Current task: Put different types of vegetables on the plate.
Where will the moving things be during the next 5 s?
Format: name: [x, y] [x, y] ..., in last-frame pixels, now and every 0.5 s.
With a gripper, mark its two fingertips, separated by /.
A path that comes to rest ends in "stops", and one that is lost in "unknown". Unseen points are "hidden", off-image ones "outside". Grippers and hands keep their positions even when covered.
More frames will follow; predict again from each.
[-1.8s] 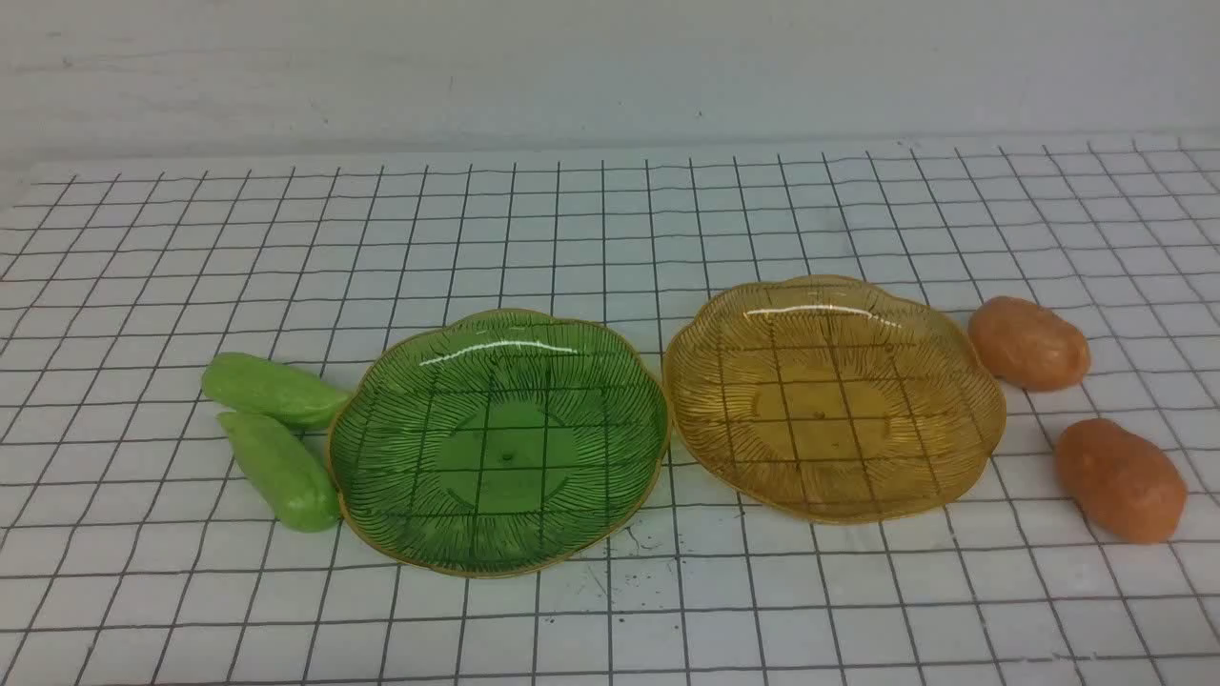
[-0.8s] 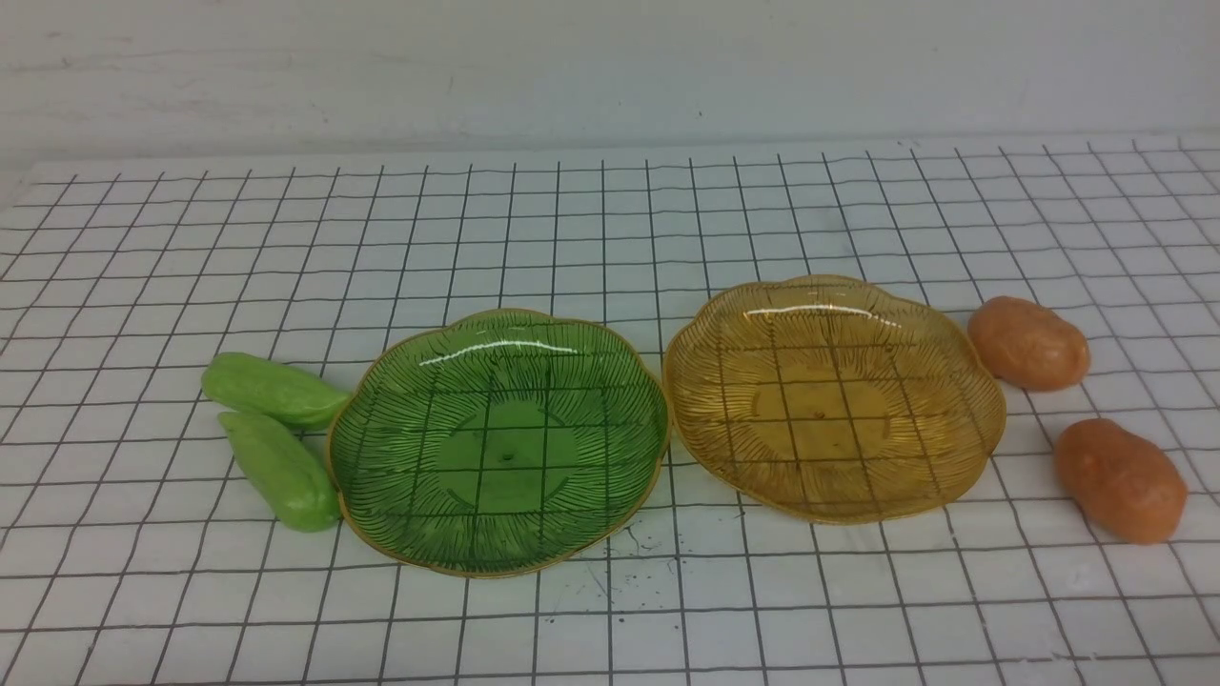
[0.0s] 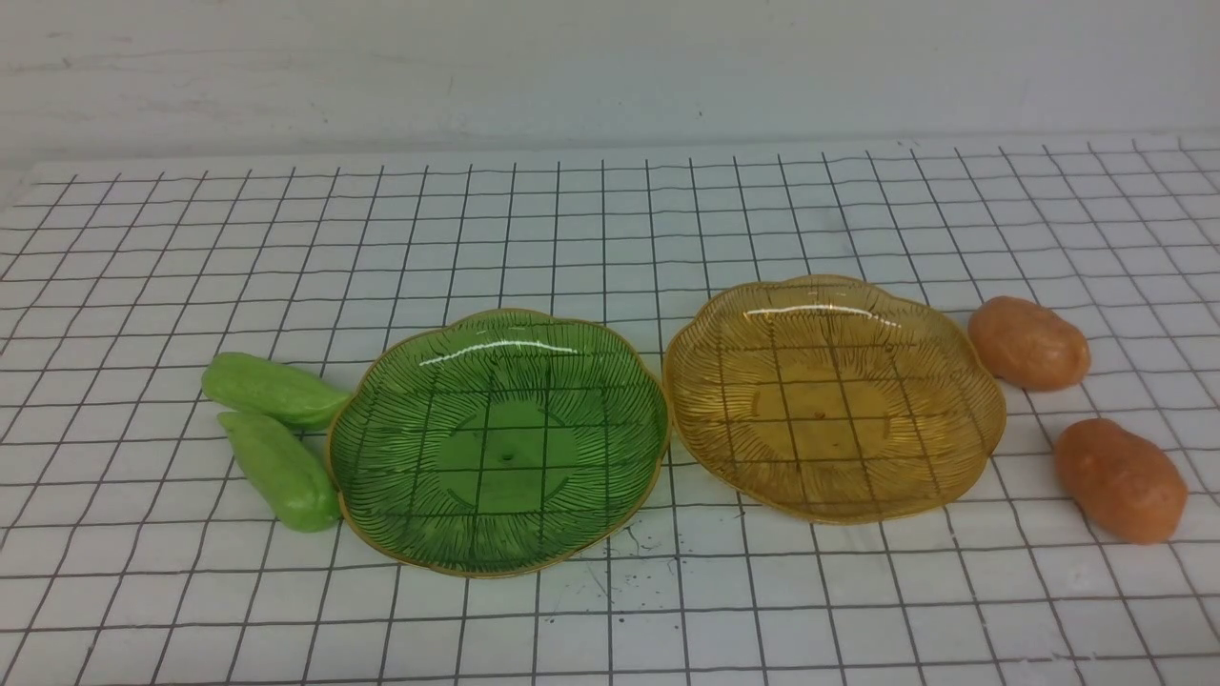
brown potato: [1121, 480] [1121, 480] [1121, 480] [1121, 480] [1121, 480] [1123, 480] [1141, 471] [1040, 371] [927, 370] [901, 401] [898, 400]
robot's left gripper: outside outside [179, 651]/[179, 651] outside outside stops
robot's right gripper: outside outside outside outside [1215, 479]/outside [1095, 467]/[1204, 442] [1076, 491]/[1169, 467] [1058, 297]/[1151, 292] [865, 372]/[949, 367] [957, 280]/[1051, 240] [1052, 308]/[1126, 283]

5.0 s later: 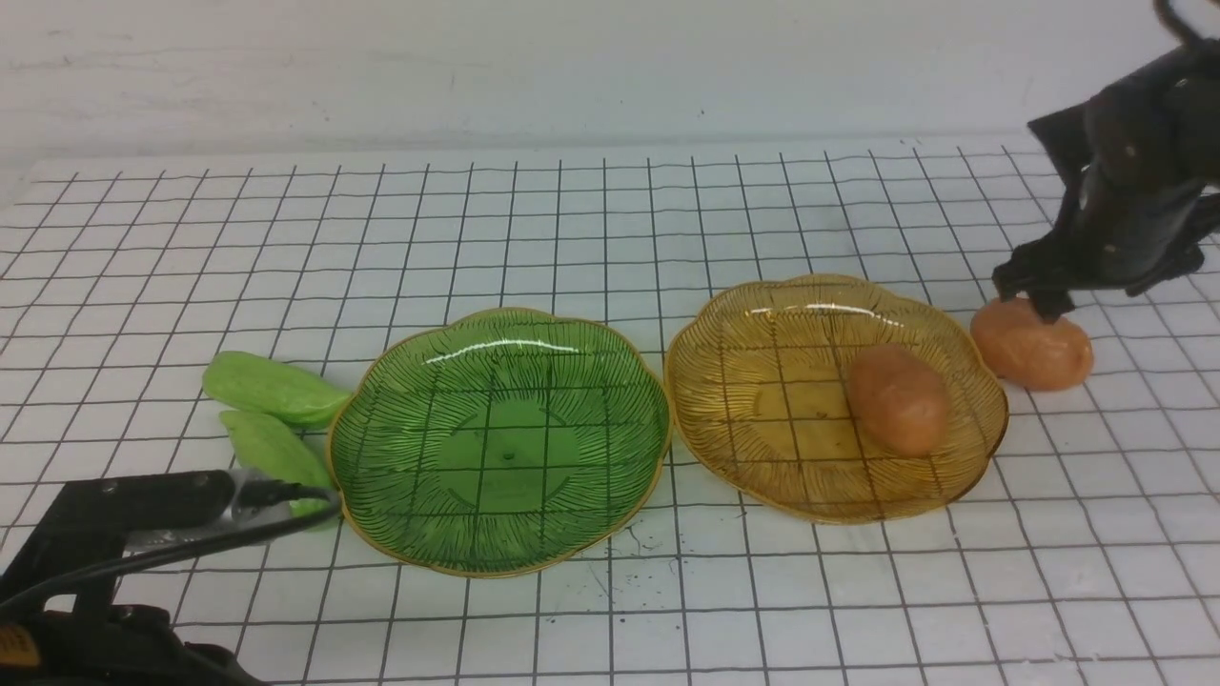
brown potato: [1029, 343] [1029, 343] [1039, 343] [1058, 340] [981, 251] [879, 335] [819, 419] stops
green gourd: [282, 471] [282, 471] [282, 471] [282, 471] [282, 471] [282, 471] [282, 471] [282, 471] [282, 471] [276, 470] [219, 406]
robot's left gripper: outside outside outside outside outside outside outside [152, 534]/[222, 513] [208, 458]/[281, 425] [250, 495]/[309, 451] [202, 417]/[260, 387]
robot's right gripper: [1052, 308]/[1126, 283] [1105, 260]/[1111, 259] [1013, 326]/[1094, 307] [1014, 353]/[1081, 337] [953, 222]/[1025, 229] [793, 393]/[858, 366] [788, 381]/[876, 351] [1011, 469]/[1056, 452] [1149, 588]/[1163, 582] stops

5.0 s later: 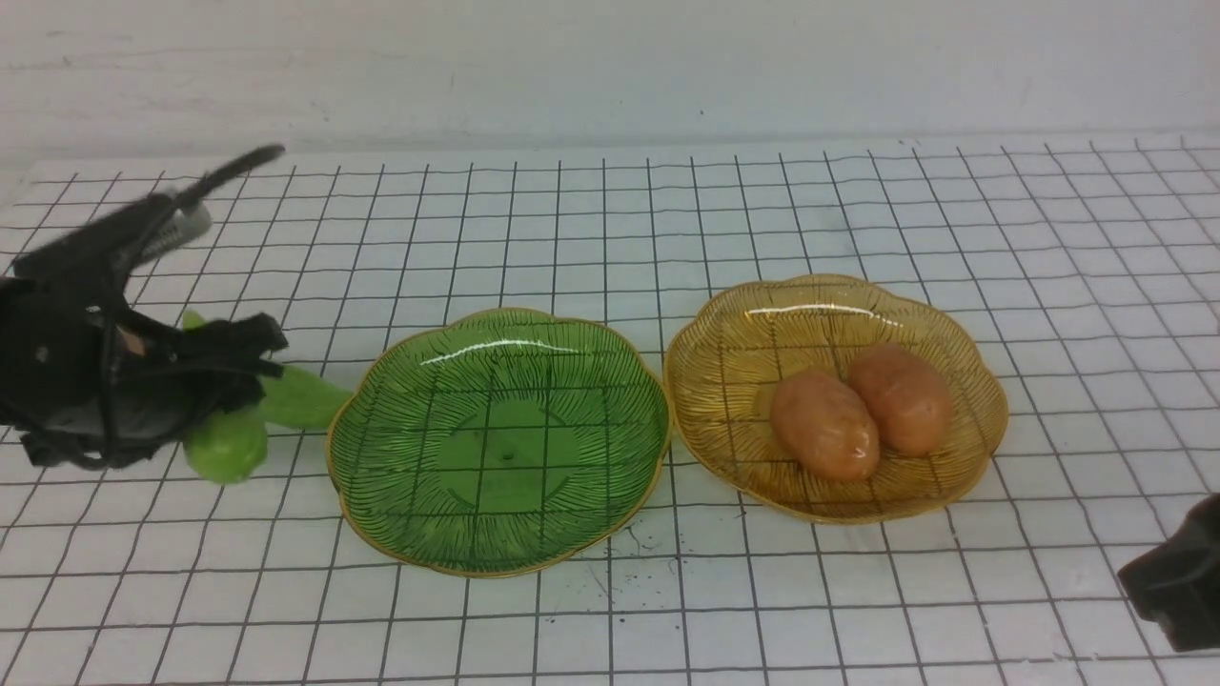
green gourd: [219, 406] [404, 421] [545, 443] [586, 461] stops
green gourd: [274, 389] [274, 389] [274, 389] [274, 389] [272, 390] [265, 394] [380, 417] [496, 440] [505, 448] stops
robot's left gripper: [202, 417]/[260, 387] [443, 362]/[504, 358] [493, 421]/[577, 407] [252, 353]/[318, 311] [235, 411]/[282, 364] [262, 419]/[300, 383] [307, 345]/[362, 335] [458, 427]/[526, 441] [449, 381]/[503, 394] [452, 340]/[452, 340] [443, 272]/[443, 272]
robot's right gripper: [1141, 588]/[1155, 581] [1123, 558]/[1137, 552] [1123, 557]/[1137, 551] [1123, 557]/[1137, 551] [1117, 545]/[1130, 539] [1115, 542]/[1129, 536] [1104, 519]/[1118, 513] [1193, 537]/[1208, 530] outside outside outside

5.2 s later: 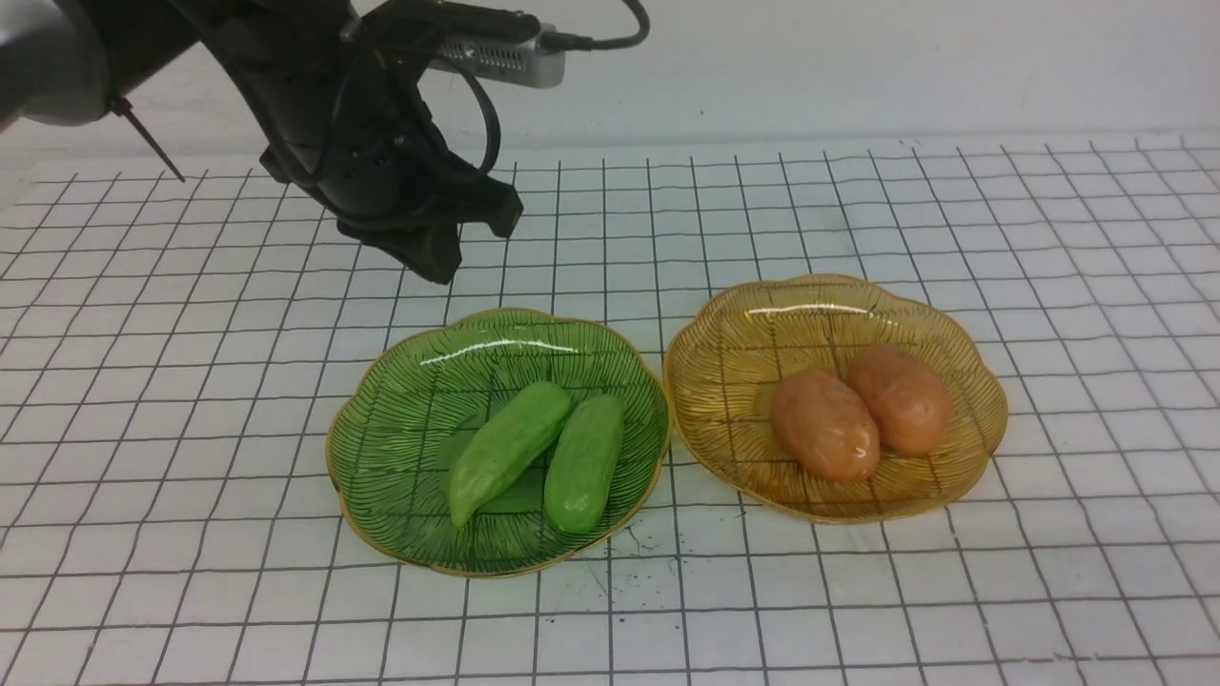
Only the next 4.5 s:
robot's left gripper: [443, 268]/[443, 268] [422, 220]/[422, 220] [217, 286]/[217, 286] [60, 584]/[60, 584] [76, 546]/[76, 546] [74, 612]/[74, 612] outside stops

